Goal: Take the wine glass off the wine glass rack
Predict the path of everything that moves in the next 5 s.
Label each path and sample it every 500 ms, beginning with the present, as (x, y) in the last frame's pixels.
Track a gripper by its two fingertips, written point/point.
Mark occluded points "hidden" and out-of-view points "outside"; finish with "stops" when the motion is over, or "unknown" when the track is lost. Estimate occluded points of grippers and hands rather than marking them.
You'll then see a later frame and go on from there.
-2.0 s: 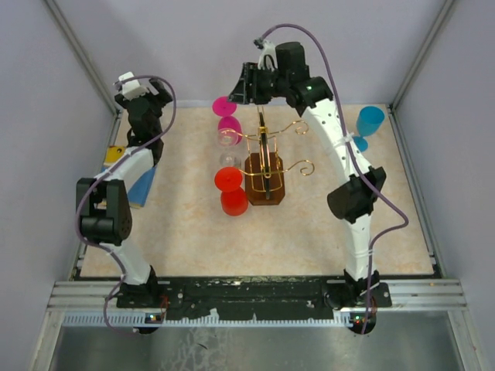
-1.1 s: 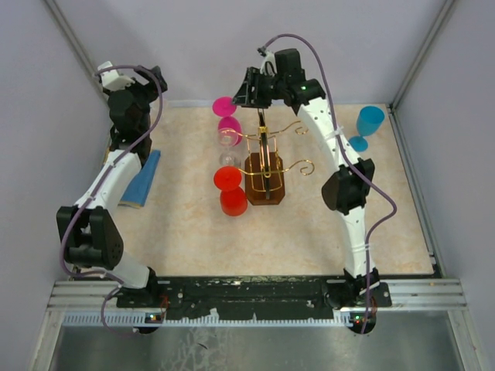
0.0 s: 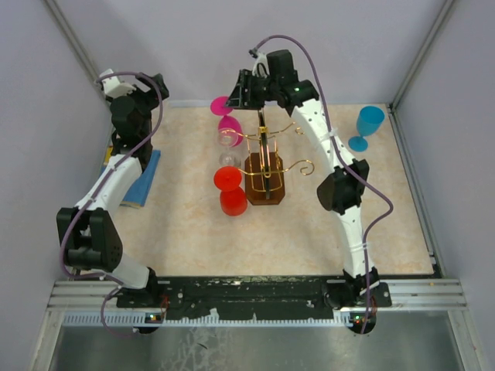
pink wine glass: (227, 121) (225, 120) (227, 110) (228, 110) (225, 106) (227, 106) (233, 108) (239, 111) (240, 113) (237, 112) (236, 107)
robot's right gripper: (224, 107)/(233, 108) (225, 107)/(230, 108) (226, 108)/(227, 108) (227, 109)/(227, 109) (226, 101)/(226, 101) (230, 99)/(230, 100) (244, 101)/(244, 101) (250, 105)/(250, 105) (248, 108)/(248, 108) (244, 106)/(244, 106) (245, 100)/(245, 100)

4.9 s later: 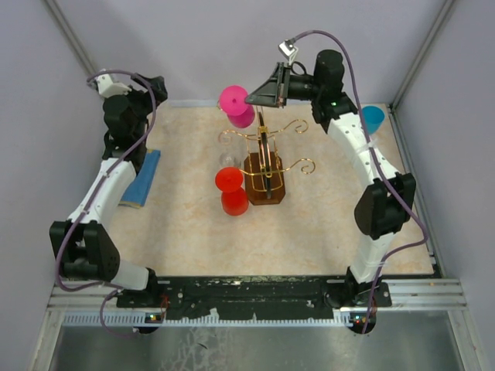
pink wine glass: (237, 108) (229, 96) (224, 102) (216, 105) (208, 104) (204, 106) (203, 115) (202, 122) (185, 111) (158, 100) (161, 133)
robot's left gripper: (142, 90)/(160, 77) (150, 83)/(164, 68) (184, 99)/(186, 78) (198, 108)/(189, 83) (206, 117)/(196, 91) (210, 126)/(200, 98) (210, 126)/(200, 98) (210, 123)/(201, 99) (200, 119)/(193, 97) (149, 89)/(160, 78) (151, 131)/(173, 130)
robot's right gripper: (245, 101)/(245, 101) (250, 97)/(250, 97) (251, 105)/(251, 105) (238, 109)/(238, 108) (225, 114)/(225, 114) (223, 117)/(223, 117) (216, 138)/(216, 138) (222, 138)/(222, 138) (235, 159)/(239, 125) (250, 138)/(265, 107) (228, 120)/(245, 106)

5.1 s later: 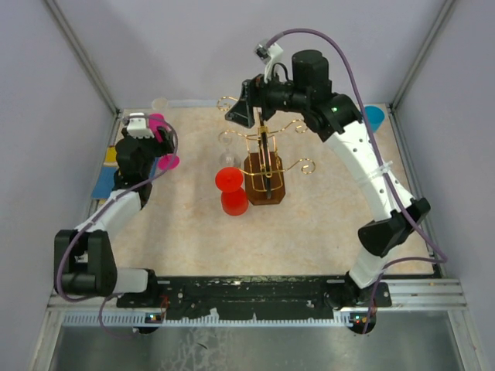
pink wine glass: (162, 142) (162, 139) (166, 149) (167, 152) stops
clear wine glass: (229, 153) (229, 153) (229, 153) (229, 153) (229, 153) (229, 153) (229, 153) (229, 153) (231, 149) (233, 144) (236, 141)
robot's left gripper: (149, 132)/(171, 131) (149, 131)/(170, 129) (153, 142)/(173, 139) (153, 144)/(177, 141) (149, 140)/(174, 136) (148, 130)/(174, 126) (143, 116)/(170, 112) (139, 111)/(167, 107) stops
robot's right gripper: (226, 116)/(244, 103) (228, 107)/(244, 97) (225, 110)/(241, 101) (226, 118)/(239, 112) (232, 130)/(241, 127) (231, 129)/(240, 127) (228, 134)/(237, 131) (228, 138)/(237, 136) (229, 138)/(232, 137) (230, 135)/(231, 135) (235, 130)/(236, 130)

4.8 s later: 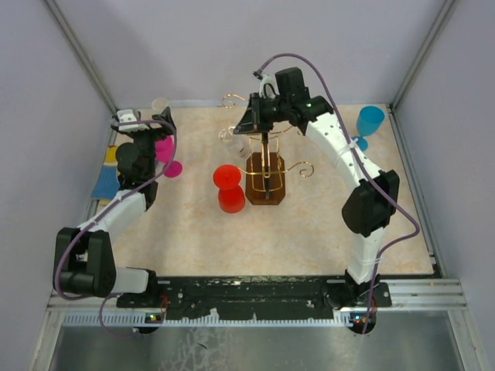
clear wine glass: (237, 142) (234, 139) (230, 135) (228, 131) (229, 129) (237, 132) (239, 135) (227, 140) (210, 138) (197, 130) (192, 131)
robot's left gripper: (141, 112)/(167, 107) (140, 112)/(167, 107) (140, 112)/(167, 107) (141, 112)/(168, 107) (141, 112)/(168, 107) (142, 113)/(169, 108) (142, 109)/(167, 100) (146, 107)/(170, 97) (142, 117)/(154, 99) (175, 138)/(174, 114) (186, 144)/(176, 118)
robot's right gripper: (236, 132)/(236, 132) (234, 124)/(235, 125) (230, 119)/(231, 119) (224, 116)/(224, 116) (226, 114)/(227, 114) (237, 117)/(237, 117) (240, 122)/(240, 122) (227, 130)/(227, 130) (213, 126)/(213, 126) (200, 121)/(200, 121) (194, 128)/(194, 128)

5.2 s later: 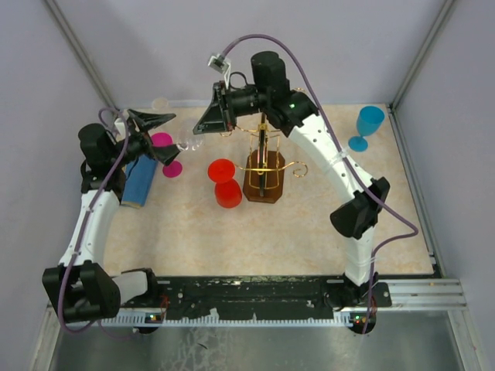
clear wine glass: (190, 133) (186, 139) (179, 144) (180, 144) (181, 144) (172, 139) (154, 155) (147, 173) (150, 178) (152, 181) (149, 182)
robot's left gripper: (186, 143)/(175, 115) (188, 142)/(176, 114) (189, 143)/(177, 115) (191, 142)/(181, 120) (189, 143)/(182, 123) (167, 121)/(168, 106) (136, 136)/(153, 129) (130, 166)/(151, 160) (142, 170)/(163, 170) (140, 171)/(162, 170) (135, 172)/(157, 168)
robot's right gripper: (193, 132)/(193, 132) (189, 144)/(189, 143) (187, 152)/(187, 151) (187, 153)/(187, 152) (197, 166)/(196, 137) (222, 151)/(230, 113) (222, 139)/(234, 110) (219, 140)/(231, 115) (220, 139)/(231, 115) (223, 133)/(235, 111) (226, 131)/(238, 109)

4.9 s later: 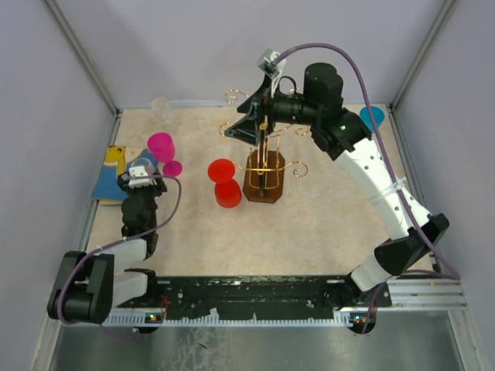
robot's left gripper: (135, 171)/(157, 167) (137, 172)/(158, 168) (139, 174)/(160, 170) (140, 175)/(164, 169) (131, 176)/(154, 165) (130, 173)/(145, 162) (157, 158)/(165, 155) (194, 160)/(203, 157) (208, 165)/(214, 163) (214, 167)/(218, 166) (218, 169)/(222, 167)
robot's right gripper: (225, 131)/(237, 109) (228, 130)/(240, 109) (233, 129)/(245, 109) (234, 128)/(245, 108) (234, 128)/(244, 110) (236, 145)/(244, 140) (244, 149)/(253, 144) (248, 152)/(259, 146) (249, 151)/(260, 145) (250, 150)/(262, 144) (252, 148)/(264, 142)

